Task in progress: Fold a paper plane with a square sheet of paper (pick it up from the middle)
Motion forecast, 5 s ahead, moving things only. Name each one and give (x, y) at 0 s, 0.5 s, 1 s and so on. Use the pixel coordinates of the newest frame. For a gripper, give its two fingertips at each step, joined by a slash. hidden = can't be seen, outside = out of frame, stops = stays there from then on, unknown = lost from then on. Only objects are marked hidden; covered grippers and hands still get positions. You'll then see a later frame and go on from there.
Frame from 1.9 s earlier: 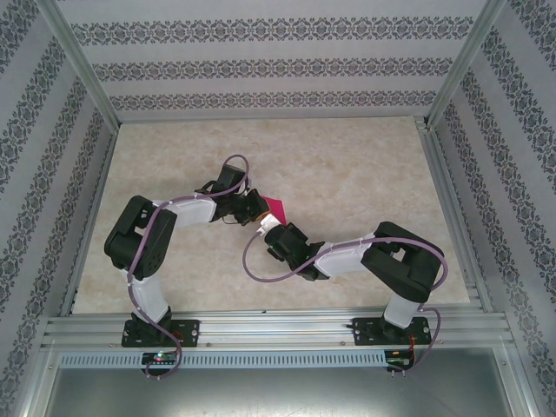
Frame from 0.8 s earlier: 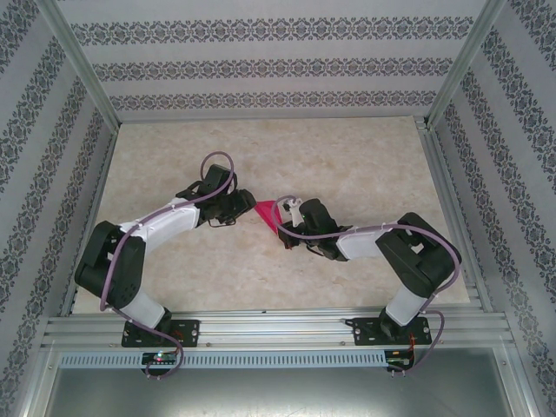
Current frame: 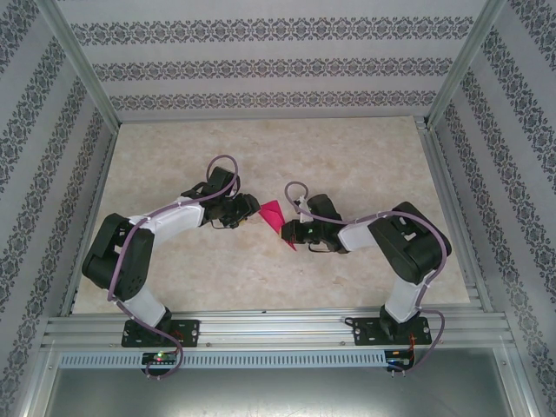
robot's left gripper: (246, 218)/(258, 210) (253, 216)/(260, 211) (265, 220)/(270, 217) (272, 222)/(278, 218) (276, 218)/(282, 213) (276, 221)/(284, 215) (271, 218)/(280, 212) (279, 217)/(287, 212) stops

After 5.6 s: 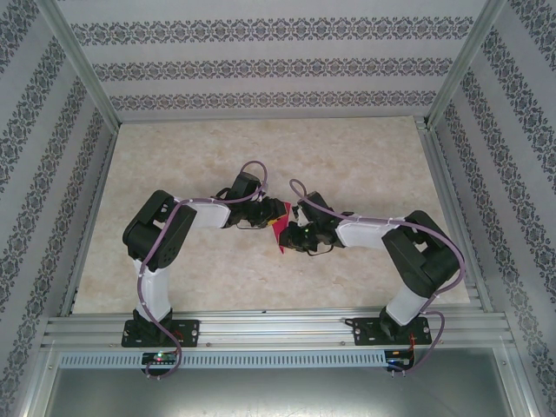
robot's right gripper: (280, 244)/(284, 245) (279, 249)/(280, 250) (284, 247)/(285, 247) (284, 244)/(289, 246) (281, 245)/(284, 246) (281, 244)/(285, 246) (284, 243)/(287, 245) (283, 247)/(283, 247) (281, 246)/(284, 247) (282, 251)/(283, 252) (284, 254)/(290, 255)

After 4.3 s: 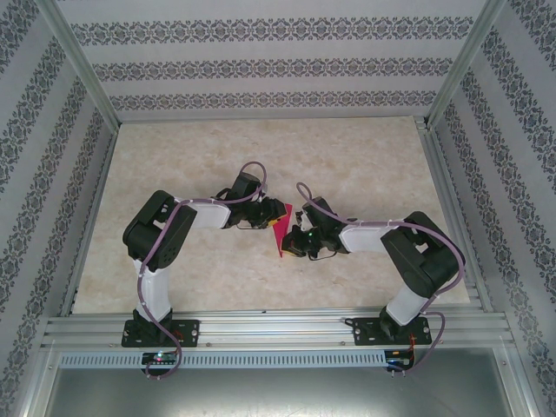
robot's right gripper: (281, 249)/(282, 250) (284, 250)/(285, 251) (281, 254)/(289, 254) (284, 255)/(290, 255) (290, 255)/(292, 254) (287, 237)/(288, 238) (278, 237)/(278, 237) (282, 246)/(282, 246) (286, 251)/(287, 252) (280, 232)/(281, 233) (281, 241)/(281, 241)

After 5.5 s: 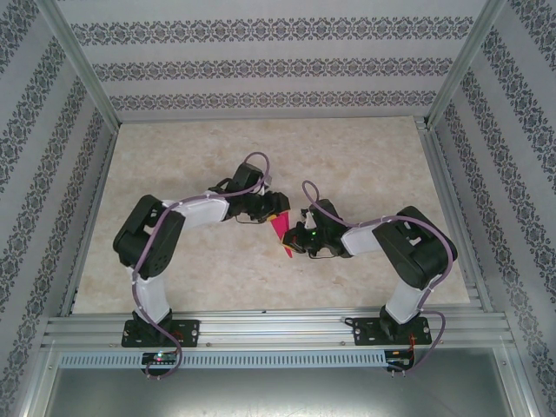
robot's left gripper: (279, 215)/(290, 209) (278, 223)/(287, 219) (279, 219)/(288, 216) (266, 207)/(275, 203) (259, 190)/(267, 186) (285, 221)/(293, 218) (284, 222)/(291, 219) stops
robot's right gripper: (282, 243)/(283, 243) (284, 244)/(284, 244) (284, 245)/(285, 245) (287, 245)/(287, 246) (287, 245)/(287, 246) (287, 245)/(287, 245) (290, 241)/(290, 241) (281, 240)/(281, 241) (288, 248)/(288, 248) (302, 262)/(302, 263) (286, 233)/(287, 234)

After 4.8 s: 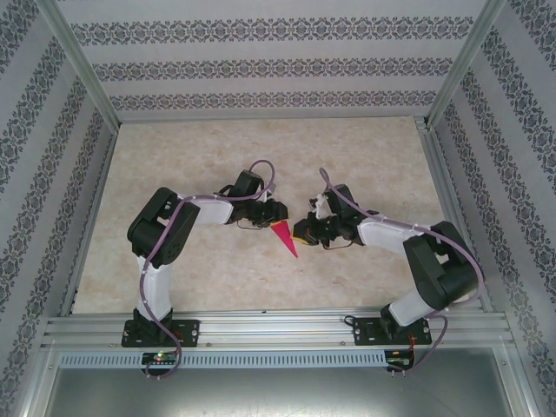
robot's left gripper: (282, 220)/(288, 218) (282, 220)/(289, 217) (281, 210)/(289, 208) (276, 220)/(282, 218) (259, 209)/(266, 206) (265, 203)/(272, 200) (282, 223)/(288, 222) stops
robot's right gripper: (291, 237)/(292, 237) (287, 240)/(288, 241) (288, 241)/(288, 241) (288, 241)/(289, 242) (288, 242)/(288, 242) (288, 241)/(288, 242) (288, 241)/(288, 241) (279, 237)/(279, 237) (282, 243)/(283, 244) (291, 254)/(292, 255) (294, 244)/(295, 245)

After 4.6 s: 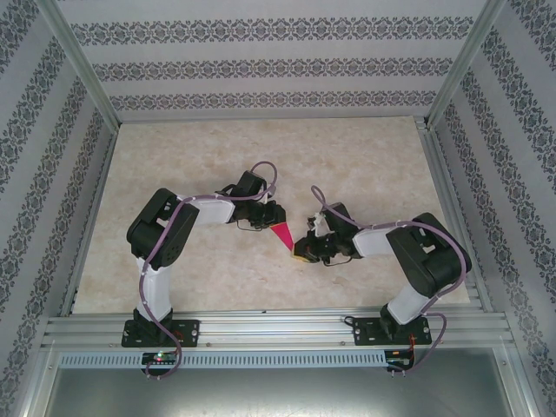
robot's left gripper: (281, 222)/(285, 220) (281, 222)/(285, 220) (280, 222)/(285, 220) (277, 216)/(286, 215) (259, 210)/(280, 209) (262, 220)/(283, 219) (254, 224)/(268, 223) (253, 227)/(257, 226) stops
robot's right gripper: (293, 255)/(294, 256) (291, 237)/(292, 238) (287, 248)/(288, 249) (301, 256)/(305, 258) (313, 225)/(322, 229) (317, 229)/(326, 234) (303, 223)/(312, 228) (288, 223)/(297, 228) (281, 227)/(290, 231) (277, 229)/(286, 233) (276, 235)/(283, 236)

